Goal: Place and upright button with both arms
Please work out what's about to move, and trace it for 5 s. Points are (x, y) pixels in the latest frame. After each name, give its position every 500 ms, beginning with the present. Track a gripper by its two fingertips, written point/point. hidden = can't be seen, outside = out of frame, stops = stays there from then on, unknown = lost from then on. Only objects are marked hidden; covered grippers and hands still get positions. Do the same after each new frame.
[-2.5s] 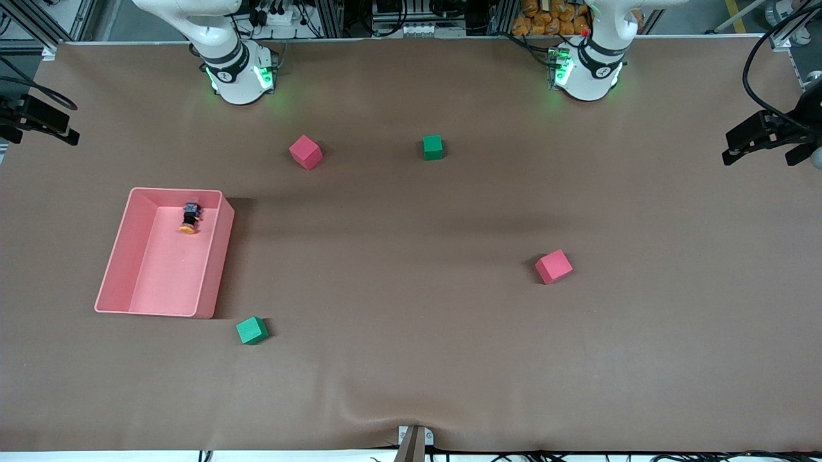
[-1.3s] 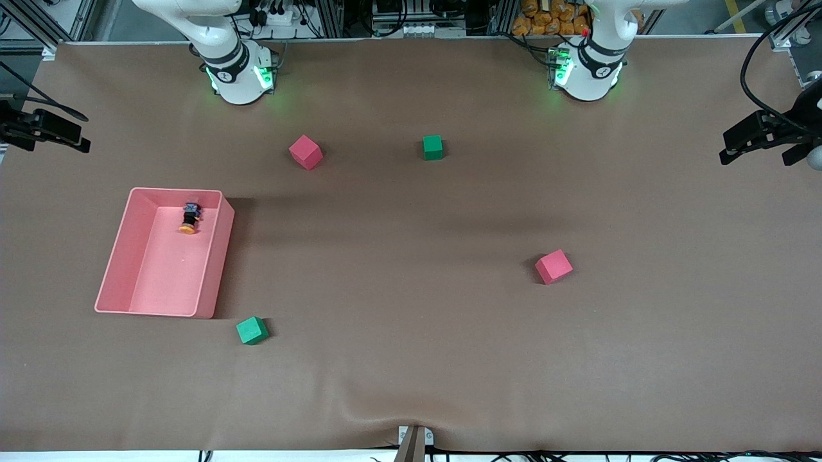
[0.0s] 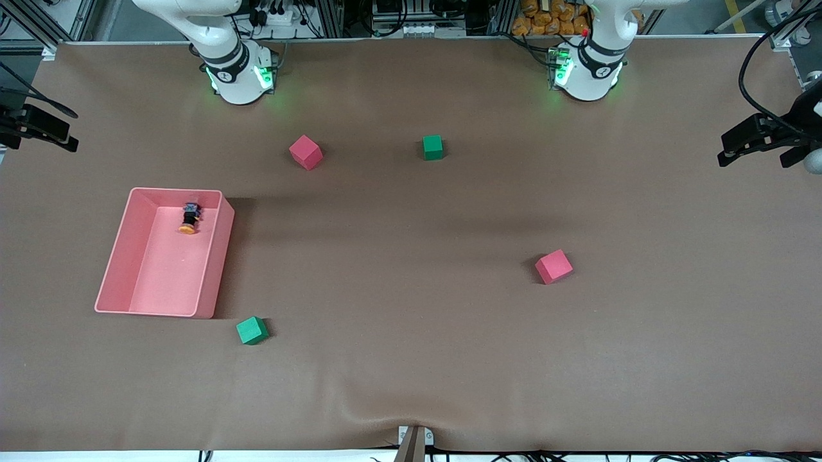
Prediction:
black push button with orange cap: (190, 218) (190, 218) (190, 218) (190, 218) (190, 218) (190, 218) (190, 218) (190, 218) (186, 218) (177, 220) (167, 225)
robot's right gripper: (21, 144)/(74, 146) (25, 143)/(77, 145) (28, 140)/(80, 142) (32, 136)/(83, 138) (80, 173)/(123, 176) (132, 202)/(168, 205) (157, 212)/(190, 214) (179, 218)/(209, 221) (173, 218)/(201, 219) (177, 217)/(191, 217) (162, 229)/(177, 228)

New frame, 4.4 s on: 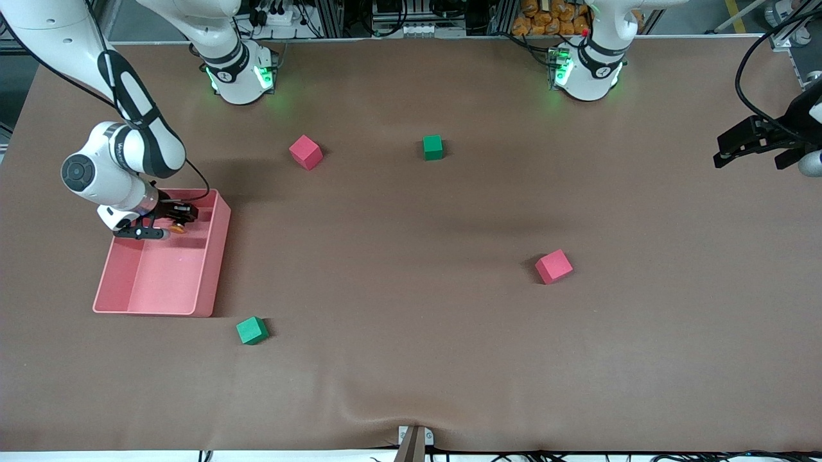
black push button with orange cap: (180, 218) (170, 224) (155, 229) (153, 234) hidden hidden hidden (411, 249) stops
robot's left gripper: (718, 164)/(775, 164) (718, 164)/(775, 164) (719, 164)/(776, 164) (717, 162)/(774, 162) (716, 162)/(772, 162) (715, 161)/(772, 162) (715, 161)/(772, 162) (714, 161)/(771, 161) (699, 158)/(754, 160) (646, 168)/(699, 173) (579, 187)/(628, 190)
robot's right gripper: (177, 217)/(191, 217) (168, 225)/(182, 224) (141, 231)/(157, 228) (176, 240)/(193, 232) (326, 241)/(343, 236) (379, 262)/(395, 260) (402, 249)/(420, 248) (388, 253)/(423, 253) (288, 276)/(330, 277) (191, 243)/(236, 250) (108, 187)/(159, 190)

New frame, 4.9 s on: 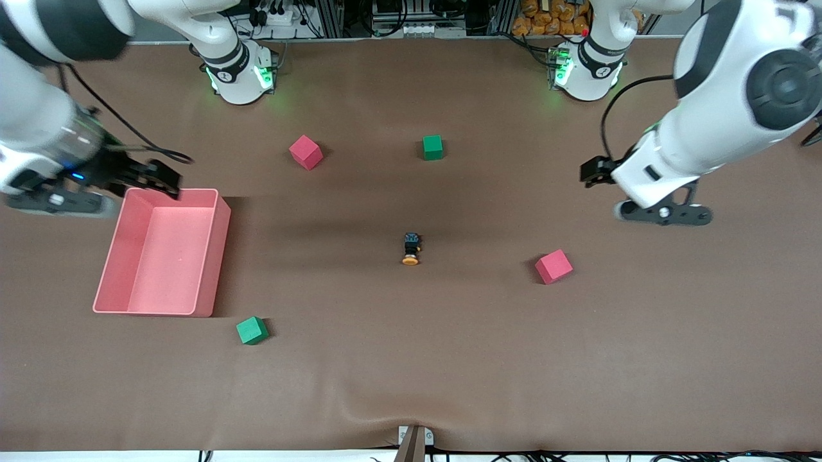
robot's left gripper: (590, 183)/(640, 186) (538, 202)/(585, 207) (506, 218)/(551, 224) (466, 232)/(509, 235) (431, 240)/(470, 240) (400, 240)/(437, 238) (393, 243)/(428, 241) (391, 246)/(423, 244) (394, 248)/(424, 247) stops
robot's right gripper: (130, 194)/(180, 197) (57, 156)/(110, 156) (61, 149)/(115, 148) (61, 144)/(114, 143) stops

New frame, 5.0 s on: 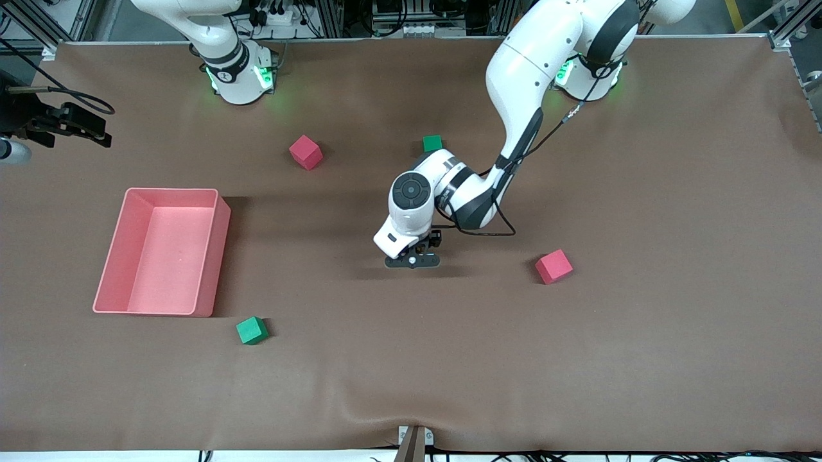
robot's left gripper: (398, 249)/(424, 248) (402, 250)/(419, 249) (401, 252)/(416, 252) (404, 256)/(420, 256) (409, 260)/(426, 255) (393, 248)/(408, 240) (409, 249)/(423, 240) (418, 249)/(431, 240) (424, 258)/(437, 250) (418, 240)/(430, 233) (414, 238)/(427, 231)
robot's right gripper: (55, 142)/(107, 142) (51, 142)/(102, 143) (47, 151)/(99, 151) (45, 163)/(97, 163) (28, 159)/(80, 162) (22, 155)/(75, 158) (21, 155)/(74, 158) (18, 154)/(71, 158) (20, 152)/(72, 155) (17, 158)/(70, 161) (28, 160)/(82, 161)

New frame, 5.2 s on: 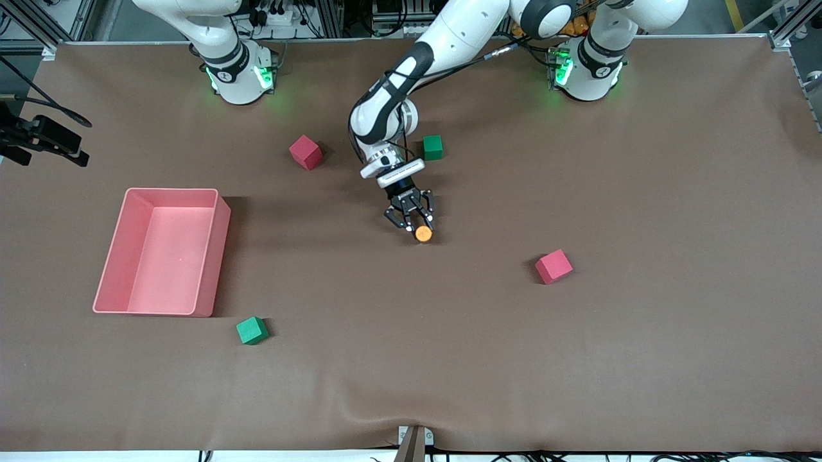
robot's left gripper: (419, 239)/(432, 233) (420, 239)/(432, 232) (417, 235)/(430, 229) (415, 233)/(431, 225) (406, 232)/(435, 218) (404, 225)/(433, 209) (397, 211)/(427, 192) (413, 209)/(447, 185) (456, 219)/(495, 193) (491, 227)/(533, 201) (539, 245)/(582, 221)

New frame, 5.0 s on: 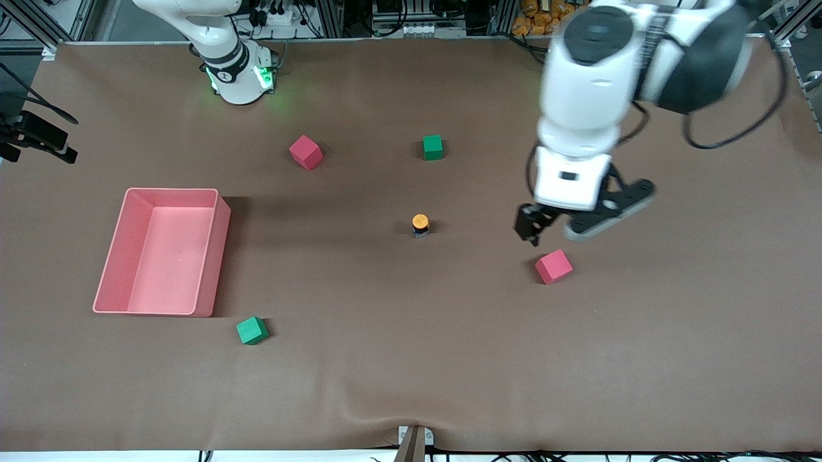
robot's left gripper: (536, 244)/(579, 220) (605, 241)/(651, 222) (647, 233)/(693, 219) (667, 199)/(717, 189) (685, 156)/(738, 147) (703, 130)/(756, 123) (730, 138)/(782, 131) (736, 159)/(788, 150) stops

